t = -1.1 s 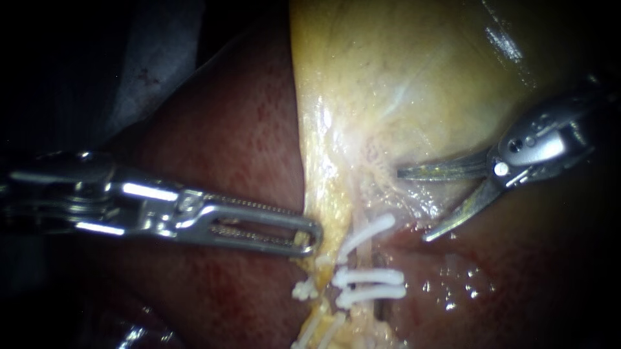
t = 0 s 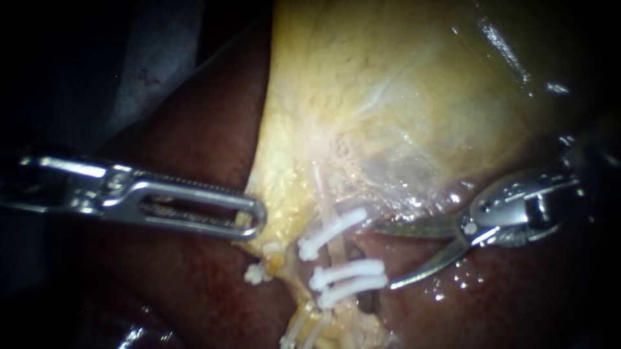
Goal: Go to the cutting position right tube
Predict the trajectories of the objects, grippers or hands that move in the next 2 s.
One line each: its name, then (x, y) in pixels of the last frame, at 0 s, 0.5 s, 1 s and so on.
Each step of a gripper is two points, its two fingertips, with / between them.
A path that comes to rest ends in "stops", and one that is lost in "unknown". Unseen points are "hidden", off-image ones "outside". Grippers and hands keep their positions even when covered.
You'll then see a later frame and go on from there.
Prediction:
right gripper: (372, 228)/(389, 287) (355, 234)/(360, 290) (339, 239)/(330, 292) (330, 251)/(320, 286) (322, 264)/(315, 278)

